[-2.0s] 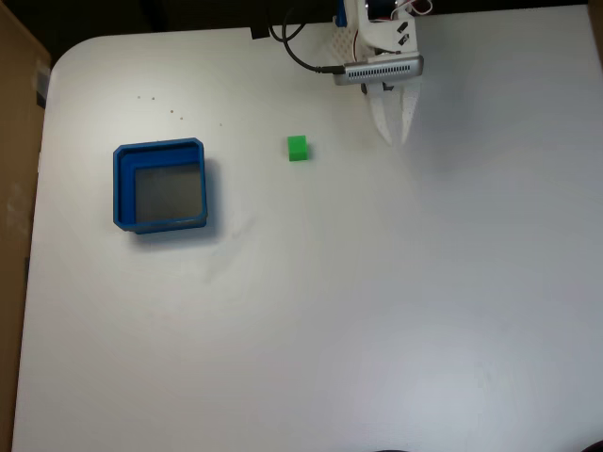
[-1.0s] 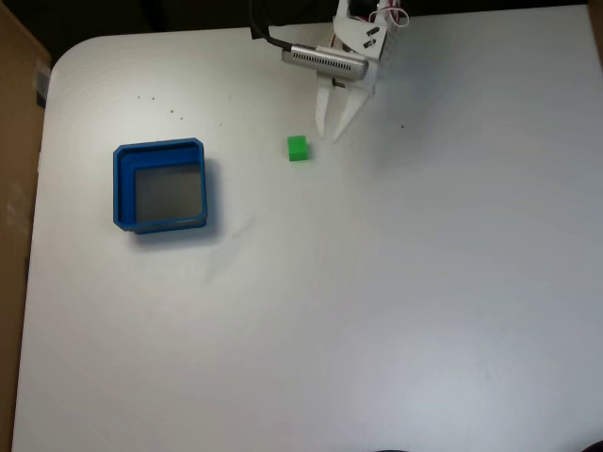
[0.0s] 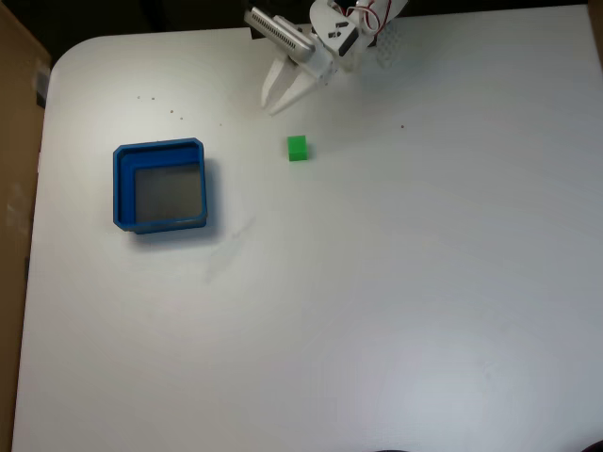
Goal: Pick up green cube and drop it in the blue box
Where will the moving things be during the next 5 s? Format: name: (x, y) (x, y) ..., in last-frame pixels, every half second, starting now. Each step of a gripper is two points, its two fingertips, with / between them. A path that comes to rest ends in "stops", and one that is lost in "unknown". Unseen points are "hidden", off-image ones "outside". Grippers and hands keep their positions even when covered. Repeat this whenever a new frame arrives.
gripper: (264, 110)/(261, 107) (264, 109)/(261, 106) (275, 102)/(272, 99) (275, 93)/(271, 91) (283, 98)/(280, 95) (295, 104)/(291, 102) (312, 93)/(308, 91) (305, 98)/(301, 97) (297, 110)/(293, 109) (293, 118)/(289, 116) (286, 132)/(282, 130)

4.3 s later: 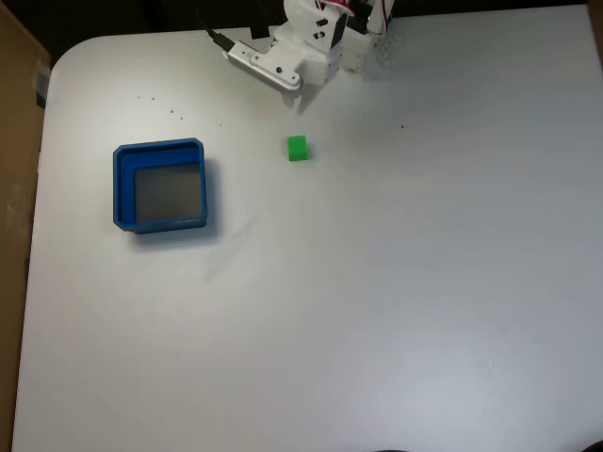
gripper: (294, 115)/(290, 114) (288, 125)/(284, 123) (286, 137)/(283, 134) (285, 136)/(282, 134) (285, 136)/(282, 134) (285, 137)/(268, 123) (292, 136)/(278, 120) (303, 140)/(287, 125) (298, 157)/(282, 143) (299, 157)/(284, 143) (296, 167)/(281, 153)

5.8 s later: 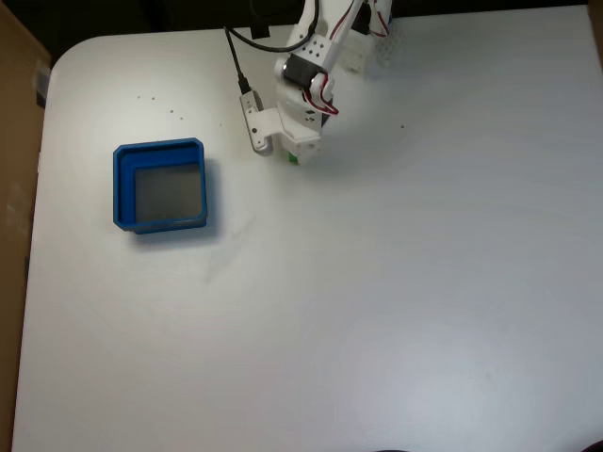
green cube: (299, 153) (299, 153) (299, 153) (299, 153) (298, 153) (295, 153) (288, 150) (281, 147) (246, 138) (221, 142) (192, 154)
gripper: (299, 168)/(285, 153) (300, 168)/(285, 153) (300, 168)/(285, 153) (300, 168)/(285, 153) (300, 168)/(286, 154) (300, 167)/(292, 159) (298, 168)/(290, 160) (287, 163)/(279, 155) (248, 152)/(241, 144) (231, 154)/(221, 146) (184, 171)/(174, 162)

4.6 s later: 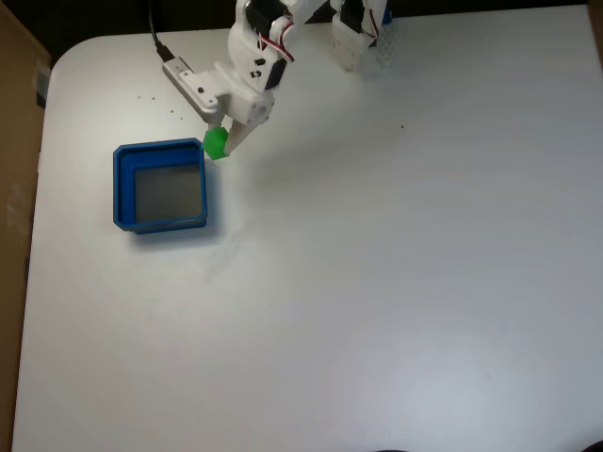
green cube: (216, 143) (186, 156) (156, 169) (146, 172) (146, 178) (152, 193) (154, 202) stops
gripper: (224, 155)/(213, 147) (183, 178)/(172, 169) (162, 183)/(152, 174) (149, 187)/(140, 178) (150, 193)/(141, 185) (150, 194)/(137, 181) (150, 194)/(133, 178) (153, 183)/(135, 166) (188, 148)/(172, 132) (221, 121)/(213, 114) (247, 105)/(245, 102)

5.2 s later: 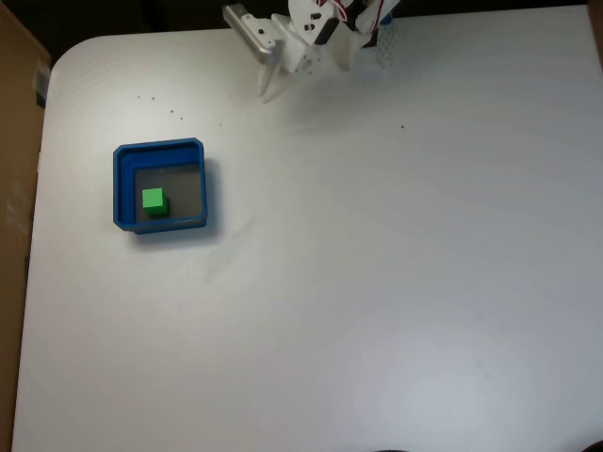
gripper: (255, 101)/(253, 99) (250, 106)/(249, 104) (241, 96)/(240, 94) (260, 99)/(258, 97) (308, 124)/(305, 123) (382, 136)/(380, 135) (419, 133)/(417, 133) (412, 142)/(410, 142) (403, 144)/(400, 144) stops

